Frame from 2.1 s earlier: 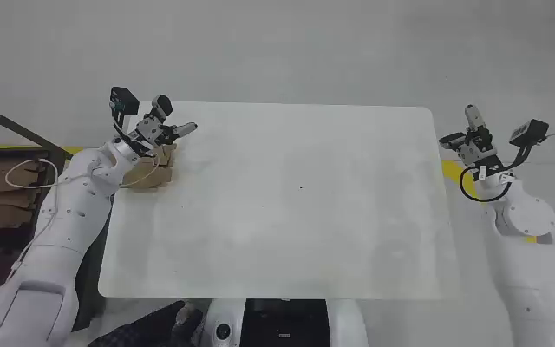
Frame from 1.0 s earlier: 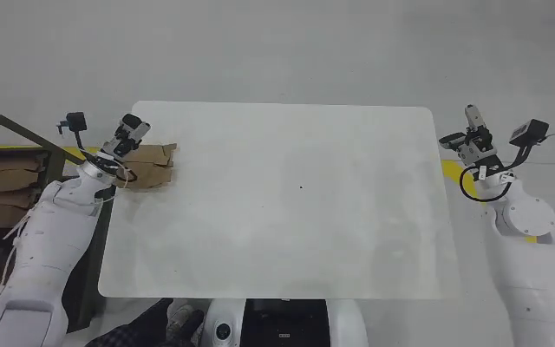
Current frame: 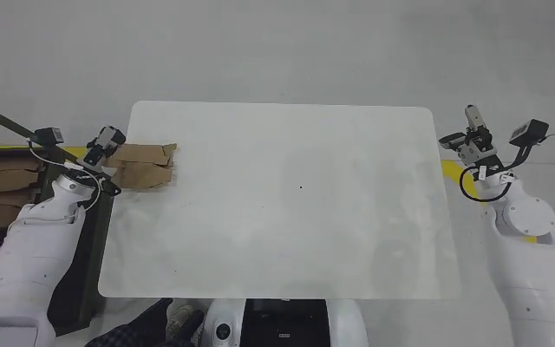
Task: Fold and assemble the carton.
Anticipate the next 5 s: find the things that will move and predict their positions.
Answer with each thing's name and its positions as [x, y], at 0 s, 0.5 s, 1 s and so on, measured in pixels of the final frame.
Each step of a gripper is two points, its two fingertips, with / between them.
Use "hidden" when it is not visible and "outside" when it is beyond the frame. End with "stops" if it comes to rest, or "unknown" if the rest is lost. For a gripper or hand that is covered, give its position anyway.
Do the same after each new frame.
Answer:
brown cardboard carton: [140, 165] [140, 165] [140, 165] [140, 165] [141, 164] [130, 155] [119, 137] [142, 125] [182, 140] [211, 153] [219, 154]
robot's left gripper: [117, 130]/[112, 128] [81, 147]/[55, 131] [85, 171]/[71, 149] [101, 170]/[96, 147] [111, 161]/[109, 148] [99, 148]/[99, 148] [81, 124]/[80, 124] [106, 99]/[105, 99] [166, 109]/[166, 109] [209, 118]/[209, 118] [210, 117]/[210, 117]

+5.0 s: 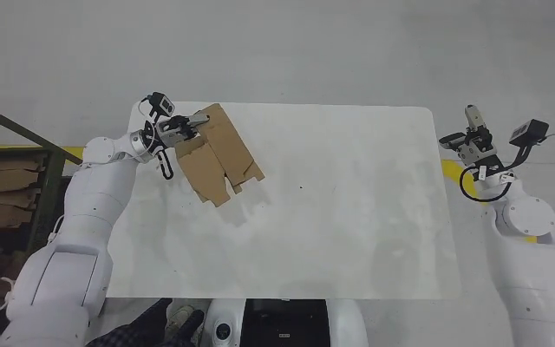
brown cardboard carton: [219, 154] [219, 154] [224, 160] [239, 176] [257, 194] [263, 210] [266, 213] [269, 219] [274, 226] [279, 225] [281, 224]
robot's left gripper: [210, 117]/[210, 117] [210, 117]/[210, 117] [220, 122]/[220, 122] [254, 133]/[254, 133] [278, 153]/[278, 153] [292, 170]/[292, 170] [292, 171]/[292, 170] [297, 181]/[297, 181] [303, 187]/[303, 187] [307, 184]/[307, 184] [309, 184]/[309, 184]
robot's right gripper: [473, 105]/[448, 130] [473, 105]/[448, 130] [471, 106]/[447, 131] [438, 117]/[418, 140] [396, 142]/[379, 156] [367, 159]/[350, 173] [364, 160]/[347, 175] [334, 180]/[321, 192] [324, 185]/[316, 192] [317, 192]/[312, 196] [314, 194]/[313, 194]

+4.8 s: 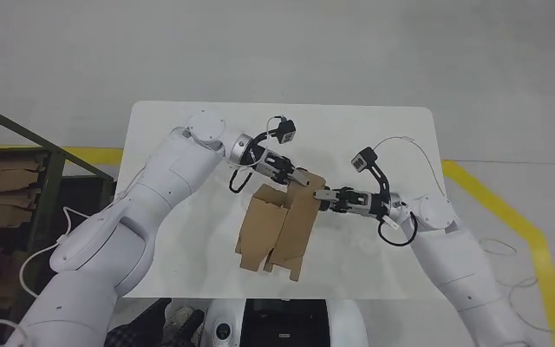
brown cardboard carton: [281, 225] [280, 224] [284, 215] [317, 162] [317, 161] [325, 159] [329, 159] [329, 159] [329, 159] [332, 157] [325, 159]
robot's left gripper: [309, 184]/[309, 184] [311, 182]/[312, 181] [294, 169]/[295, 144] [280, 163]/[276, 136] [281, 165]/[276, 138] [285, 164]/[281, 137] [286, 163]/[281, 136] [290, 163]/[288, 136] [294, 158]/[295, 140] [298, 153]/[299, 149] [298, 151]/[298, 150]
robot's right gripper: [314, 193]/[312, 195] [314, 195]/[313, 195] [319, 189]/[319, 189] [352, 159]/[352, 159] [352, 162]/[352, 162] [358, 165]/[358, 166] [363, 164]/[363, 164] [363, 164]/[363, 164] [363, 164]/[363, 164] [365, 163]/[365, 163] [372, 161]/[370, 164]

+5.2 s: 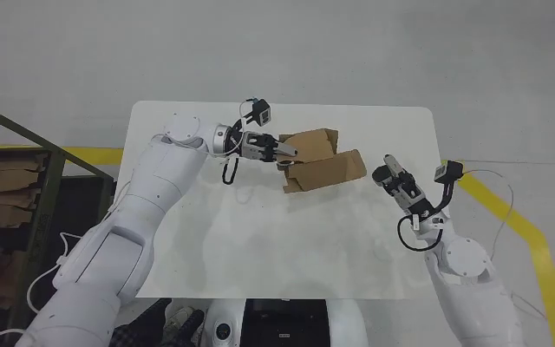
brown cardboard carton: [319, 161] [316, 179] [321, 193] [321, 198] [319, 199] [319, 200] [323, 201] stops
robot's left gripper: [297, 154]/[297, 153] [305, 173]/[305, 173] [311, 192]/[311, 192] [309, 194]/[309, 194] [308, 195]/[308, 195] [308, 196]/[308, 196] [309, 197]/[309, 197] [309, 197]/[310, 196] [301, 195]/[305, 183] [300, 189]/[301, 175] [301, 184]/[302, 169]
robot's right gripper: [388, 156]/[378, 167] [391, 165]/[369, 177] [386, 177]/[358, 184] [370, 182]/[349, 188] [357, 187]/[341, 192] [347, 191]/[335, 196] [343, 191]/[334, 195] [336, 194]/[336, 195] [335, 191]/[335, 191] [330, 192]/[330, 192] [325, 191]/[325, 191]

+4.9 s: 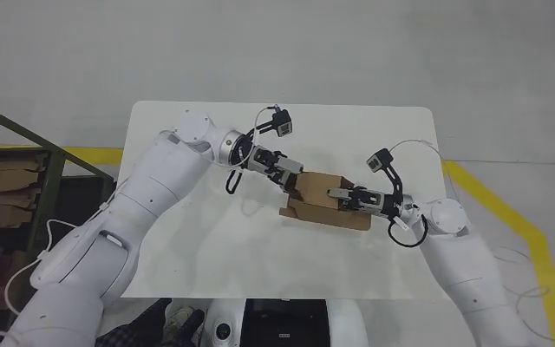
brown cardboard carton: [325, 200] [318, 201] [315, 201] [326, 191] [320, 199] [313, 206] [312, 205] [320, 194] [327, 184] [335, 177] [337, 170]
robot's left gripper: [301, 184]/[301, 169] [304, 184]/[306, 168] [307, 184]/[311, 168] [300, 180]/[302, 162] [295, 176]/[295, 158] [297, 176]/[297, 158] [300, 177]/[301, 158] [297, 175]/[296, 155] [301, 179]/[301, 160] [306, 187]/[307, 170] [306, 189]/[308, 172]
robot's right gripper: [327, 191]/[327, 191] [320, 190]/[320, 190] [315, 191]/[315, 191] [329, 181]/[329, 181] [323, 191]/[323, 191] [314, 202]/[314, 202] [313, 199]/[313, 199] [326, 183]/[326, 183] [332, 173]/[332, 173] [336, 168]/[336, 168] [340, 161]/[340, 161]

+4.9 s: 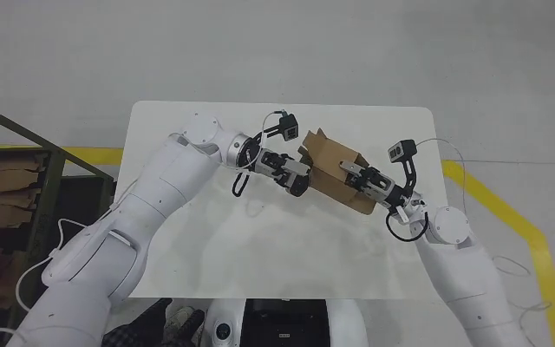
brown cardboard carton: [338, 171] [331, 164] [331, 166] [331, 170] [330, 176] [329, 183] stops
robot's left gripper: [306, 188]/[308, 171] [307, 189]/[309, 172] [304, 185]/[305, 166] [303, 185]/[302, 165] [287, 169]/[282, 149] [290, 175]/[285, 154] [297, 178]/[292, 156] [302, 178]/[297, 156] [304, 180]/[300, 158] [297, 174]/[291, 152] [300, 178]/[294, 156]
robot's right gripper: [340, 162]/[340, 162] [333, 165]/[333, 165] [329, 172]/[328, 172] [336, 164]/[336, 165] [342, 168]/[342, 168] [335, 184]/[335, 184] [331, 185]/[331, 185] [326, 188]/[326, 188] [326, 185]/[326, 185] [339, 174]/[339, 174] [348, 160]/[348, 160]

